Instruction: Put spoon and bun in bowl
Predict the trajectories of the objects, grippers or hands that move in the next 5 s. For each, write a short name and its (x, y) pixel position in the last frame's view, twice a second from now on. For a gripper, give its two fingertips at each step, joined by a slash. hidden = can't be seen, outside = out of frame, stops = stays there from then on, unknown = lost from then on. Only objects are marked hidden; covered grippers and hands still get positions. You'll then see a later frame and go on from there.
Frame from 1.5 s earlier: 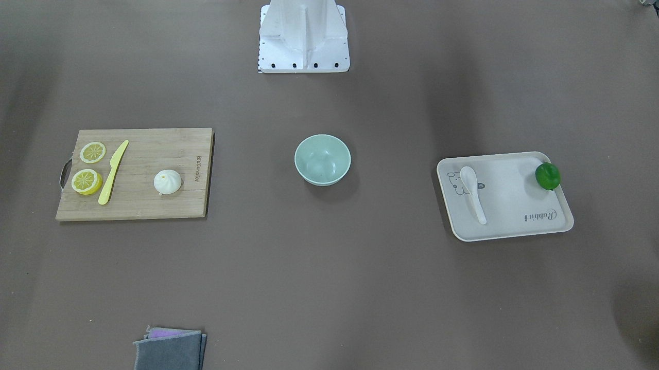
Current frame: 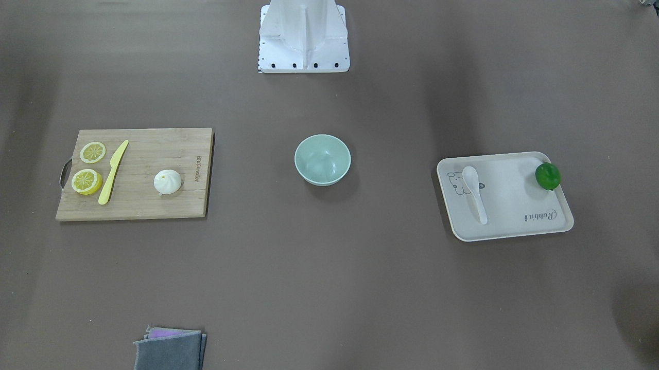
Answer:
white ceramic spoon: (475, 193) (475, 193) (475, 193) (475, 193) (477, 193) (477, 193) (477, 193) (476, 193) (474, 193) (463, 189) (400, 169)
robot's left gripper: outside outside outside outside (627, 137)/(591, 133) (546, 170)/(512, 171) (502, 198)/(471, 201) (492, 201)/(468, 203) (484, 201)/(470, 202) (470, 199)/(464, 200) (408, 177)/(402, 177)
robot's right gripper: outside outside outside outside outside (38, 129)/outside (79, 142)/(38, 150) (95, 146)/(55, 155) (101, 145)/(61, 154) (110, 144)/(70, 154) (140, 148)/(101, 157)

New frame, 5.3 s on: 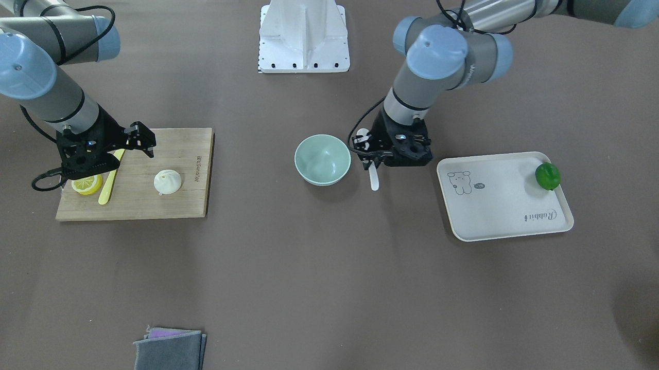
white ceramic spoon: (368, 158) (353, 162) (339, 166) (325, 170) stops
white steamed bun: (168, 182) (168, 182) (168, 182) (168, 182) (195, 178) (225, 173) (297, 158) (319, 155) (316, 155) stops
robot's left gripper: (366, 165)/(360, 165) (329, 164)/(323, 164) (326, 169)/(320, 169) (342, 168)/(309, 168) (357, 171)/(320, 170) (426, 166)/(388, 161) (480, 169)/(442, 161) (485, 169)/(446, 162) (517, 173)/(478, 167) (637, 164)/(590, 156) outside/(656, 123)
robot's right gripper: (152, 157)/(114, 167) (167, 170)/(130, 179) (173, 172)/(138, 181) (173, 176)/(150, 181) (170, 177)/(167, 178) (232, 167)/(228, 168) (312, 148)/(310, 149) (326, 147)/(304, 148) (247, 162)/(207, 167) (85, 176)/(39, 188) outside

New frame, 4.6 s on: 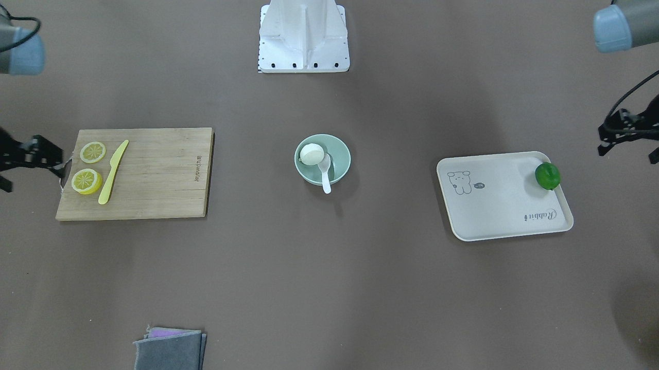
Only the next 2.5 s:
robot's left gripper: (650, 160)/(603, 152) outside/(658, 119) outside outside outside outside
robot's right gripper: (64, 175)/(17, 188) outside outside outside outside outside

